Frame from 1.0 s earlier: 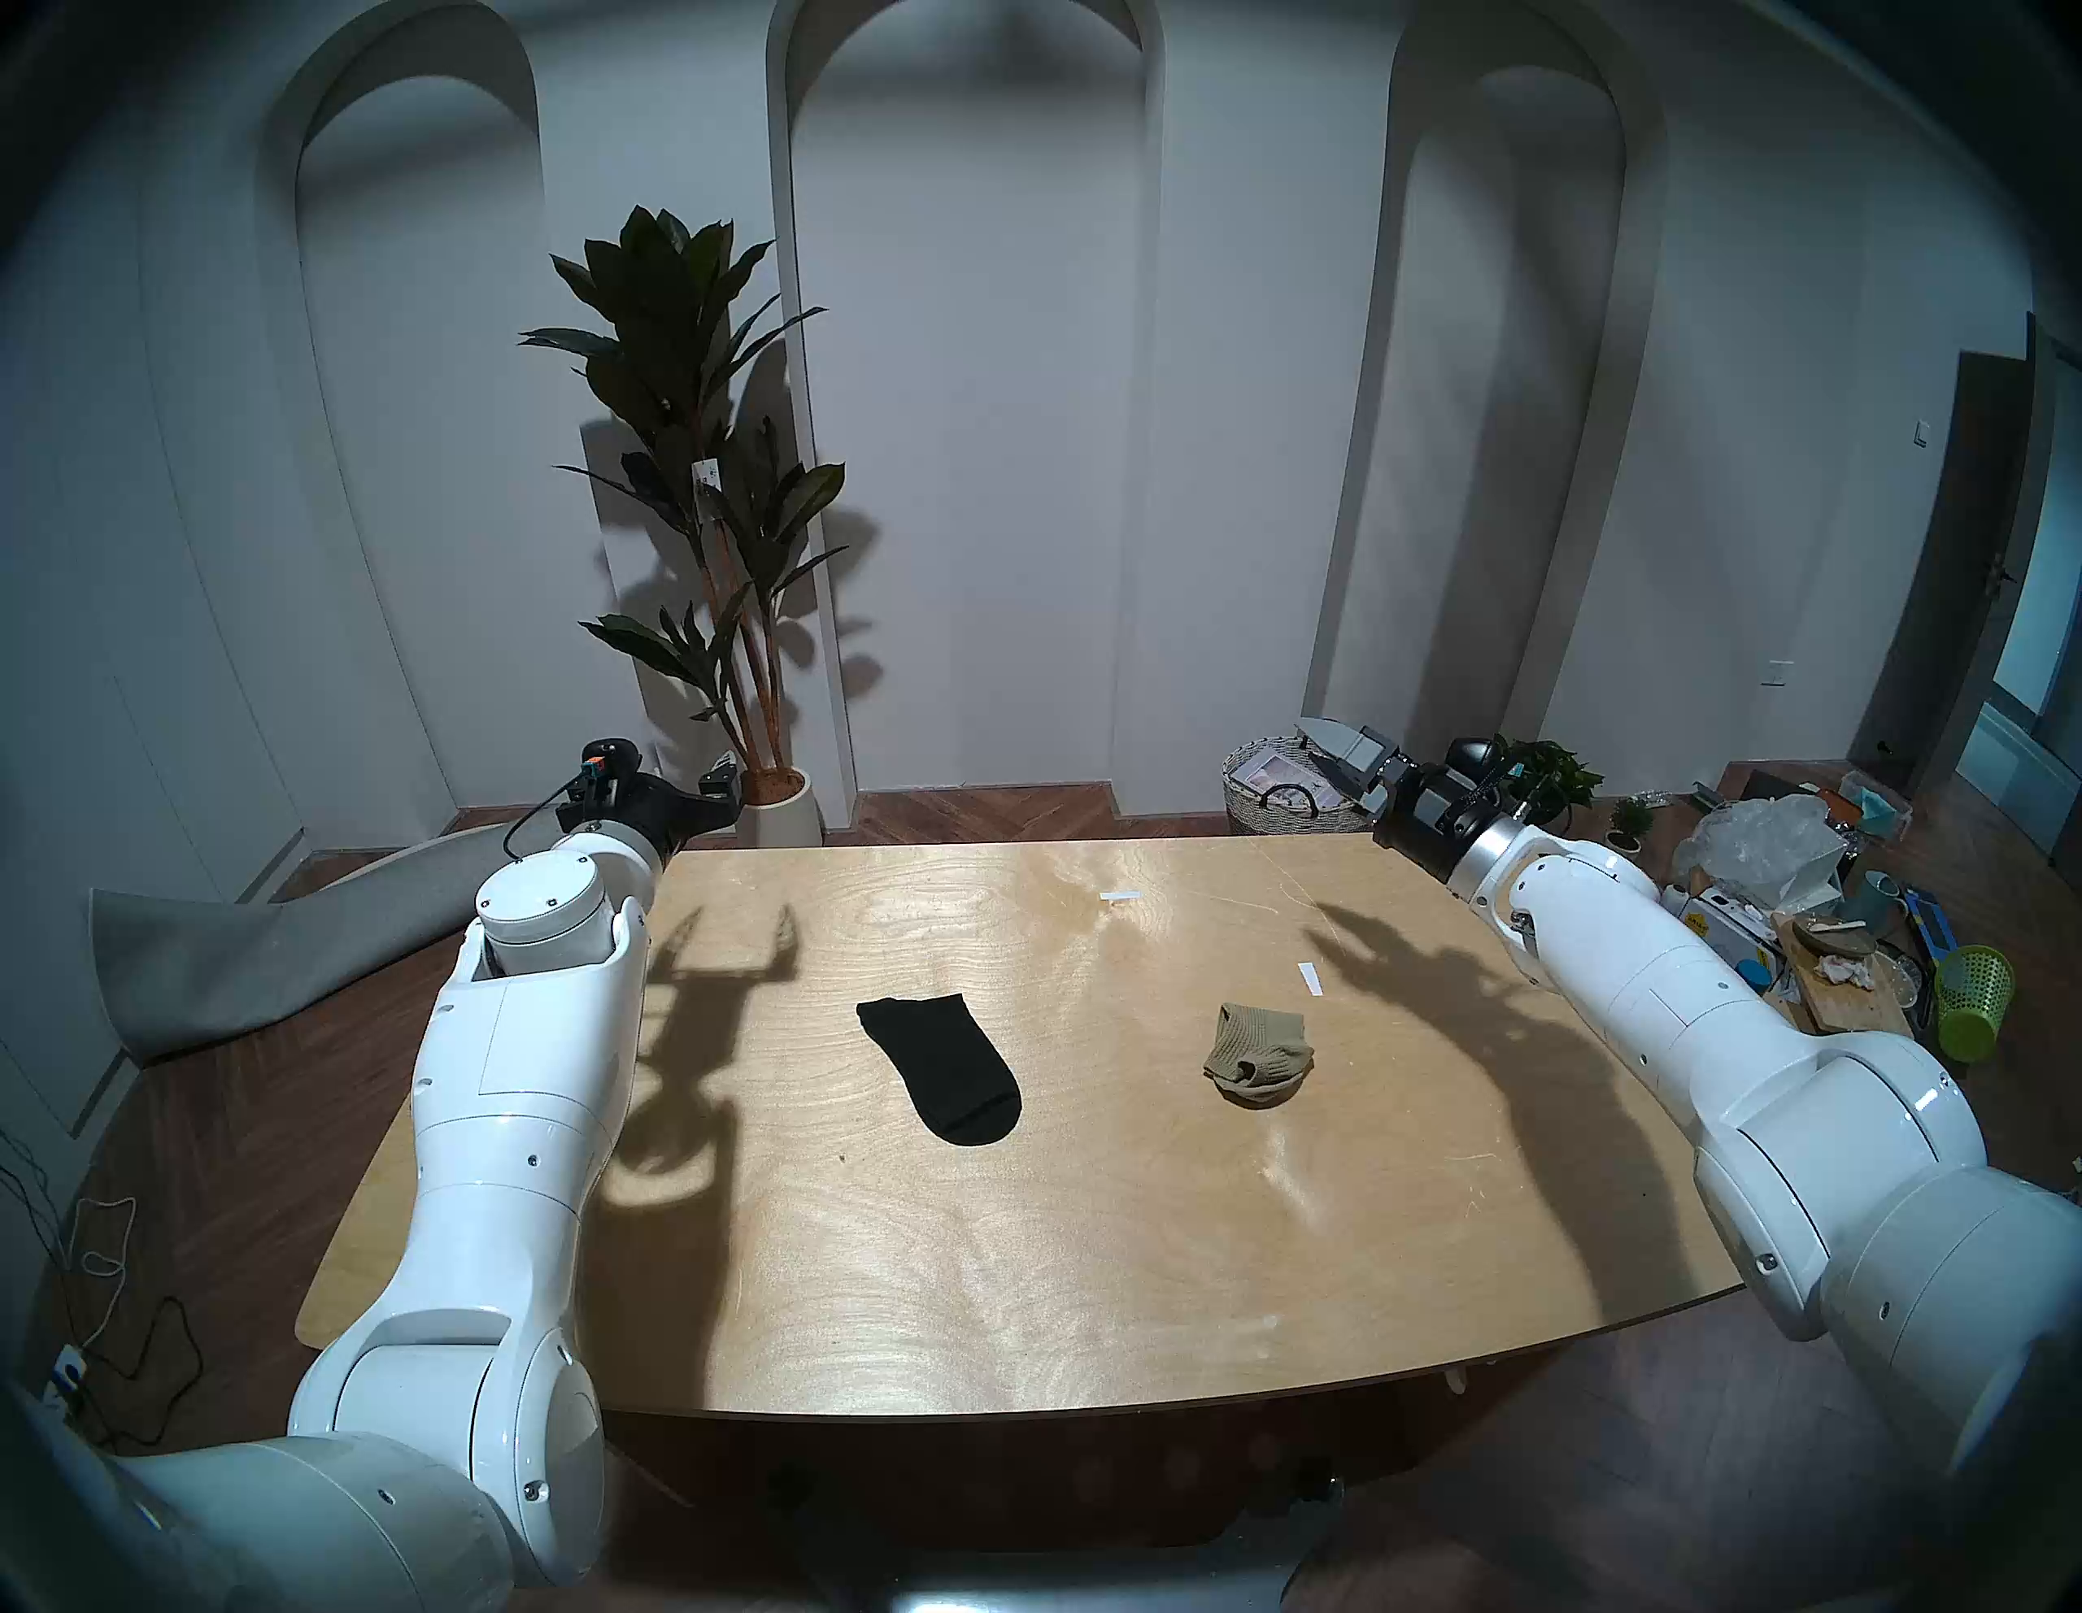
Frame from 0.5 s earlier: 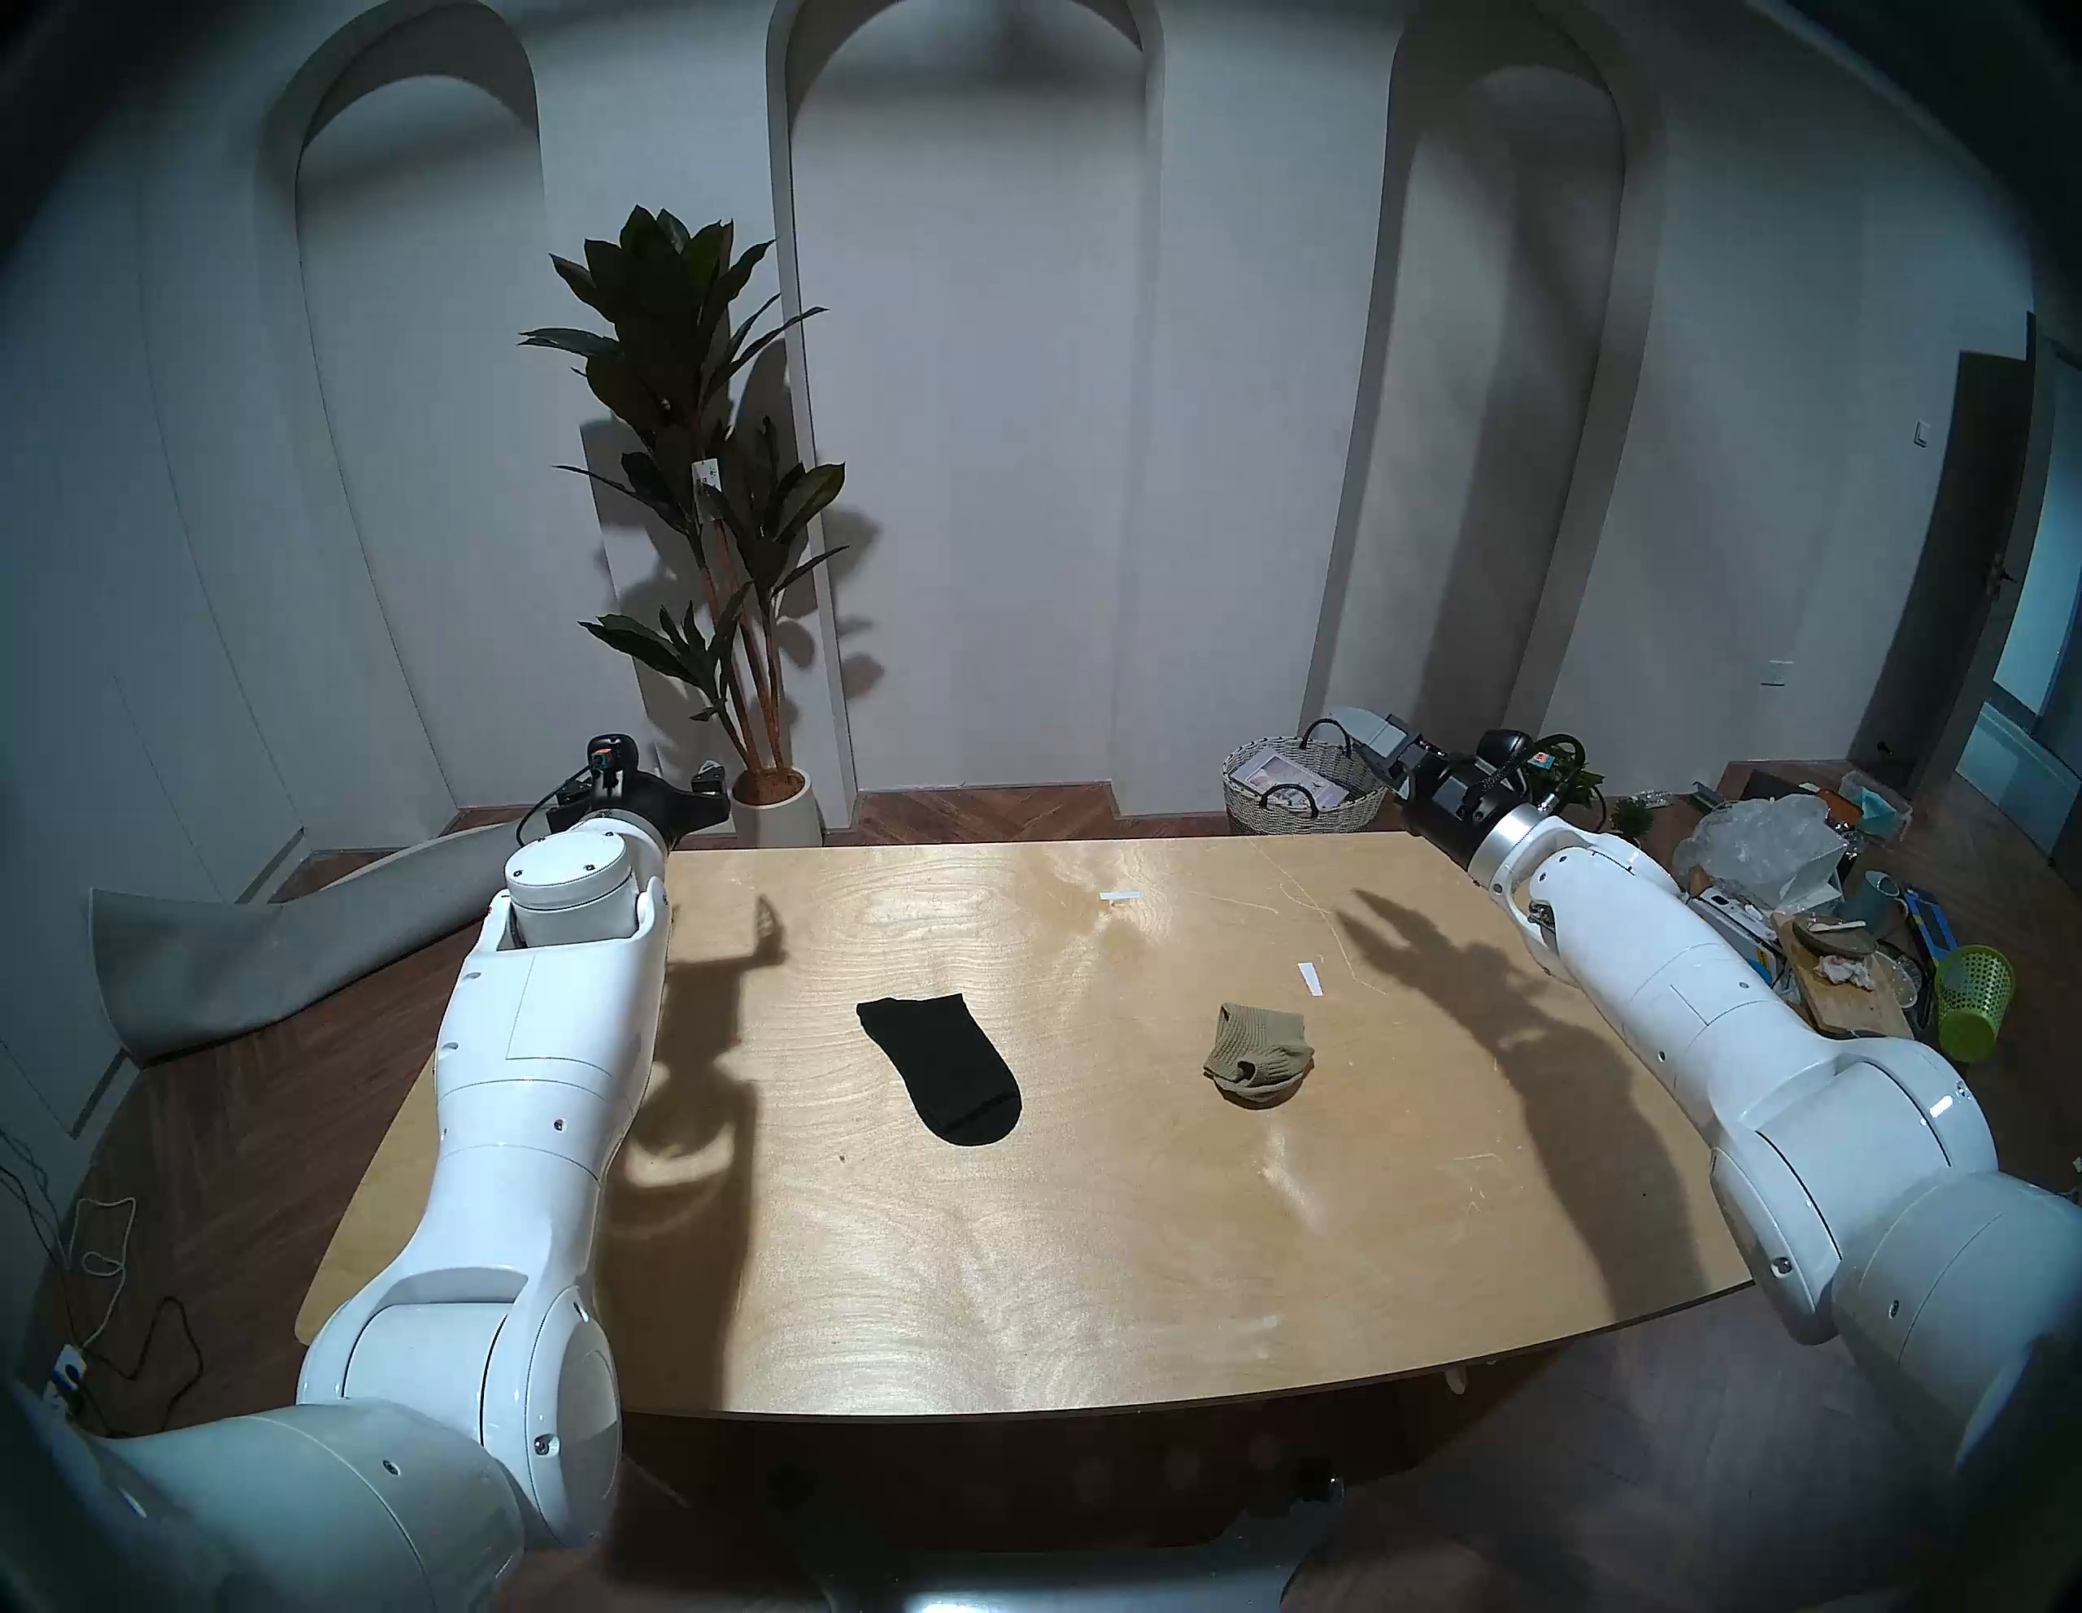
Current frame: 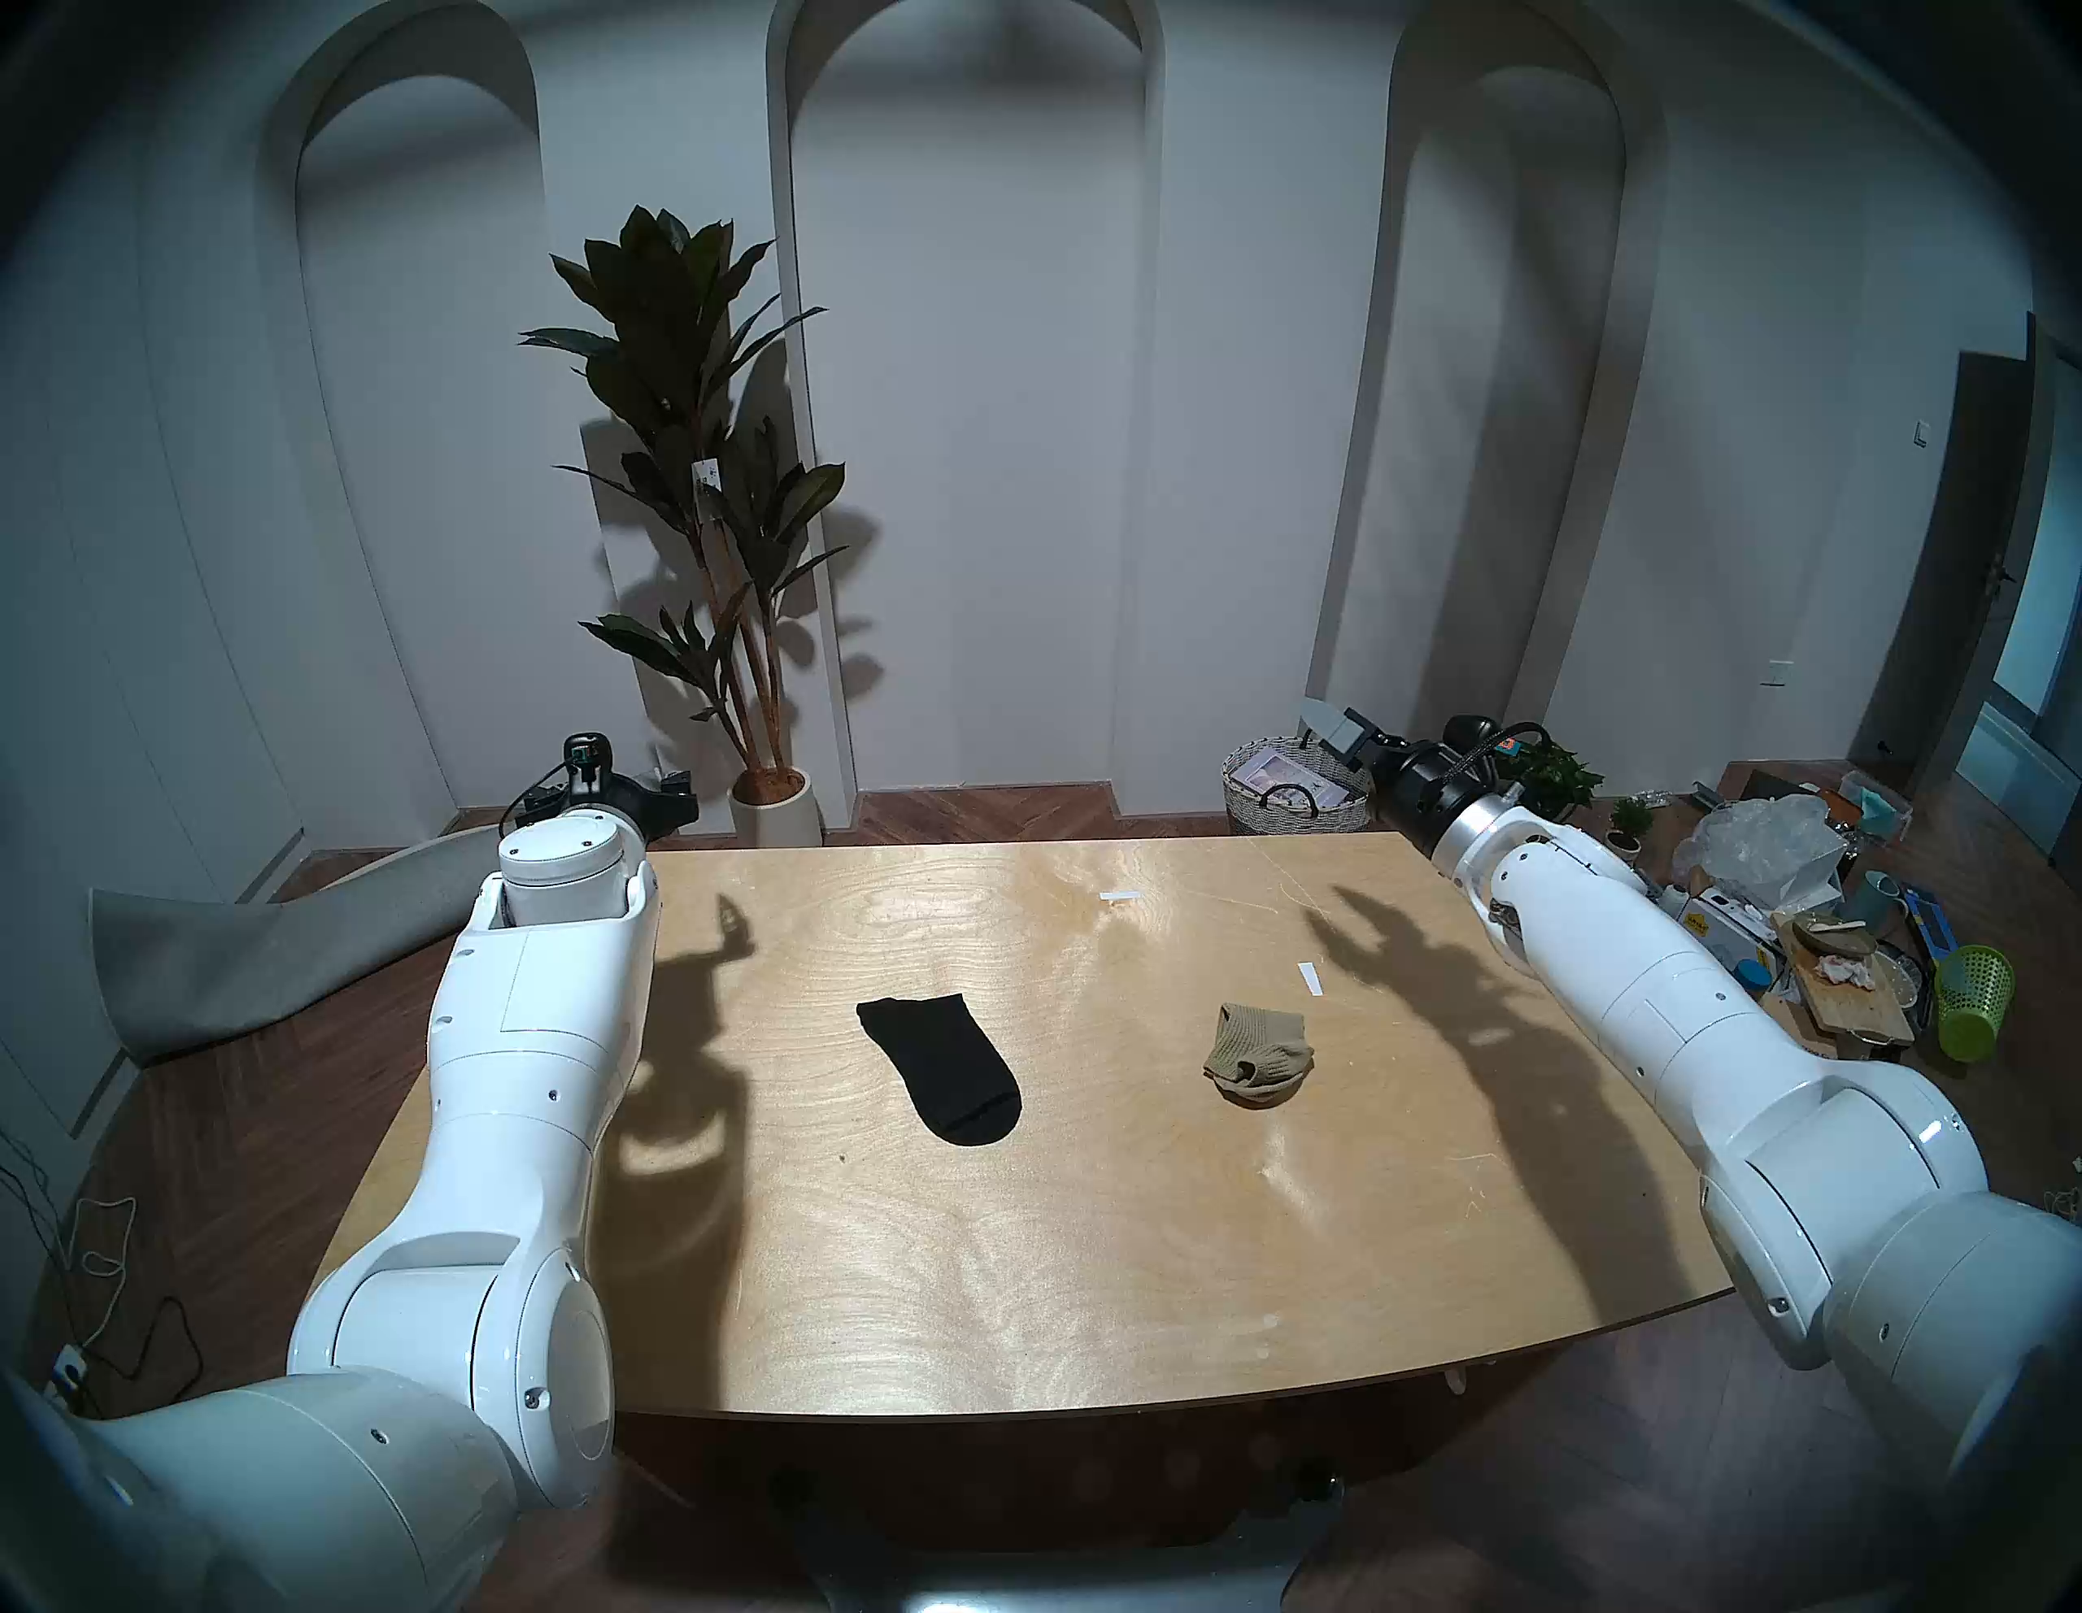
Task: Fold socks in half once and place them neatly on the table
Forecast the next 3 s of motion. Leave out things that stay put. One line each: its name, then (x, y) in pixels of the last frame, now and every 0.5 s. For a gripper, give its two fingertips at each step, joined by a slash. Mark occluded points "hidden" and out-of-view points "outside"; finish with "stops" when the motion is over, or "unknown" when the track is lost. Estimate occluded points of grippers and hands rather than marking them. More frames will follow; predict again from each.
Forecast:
robot's left gripper: (577, 782)/(662, 774) (547, 790)/(632, 780) (551, 783)/(636, 775) (569, 782)/(653, 777) (593, 773)/(674, 767) (645, 796)/(722, 798) (666, 771)/(743, 771)
robot's right gripper: (1326, 725)/(1296, 699) (1276, 744)/(1246, 717) (1305, 763)/(1262, 738) (1338, 756)/(1284, 731) (1363, 780)/(1300, 751) (1365, 819)/(1295, 790) (1358, 810)/(1290, 784)

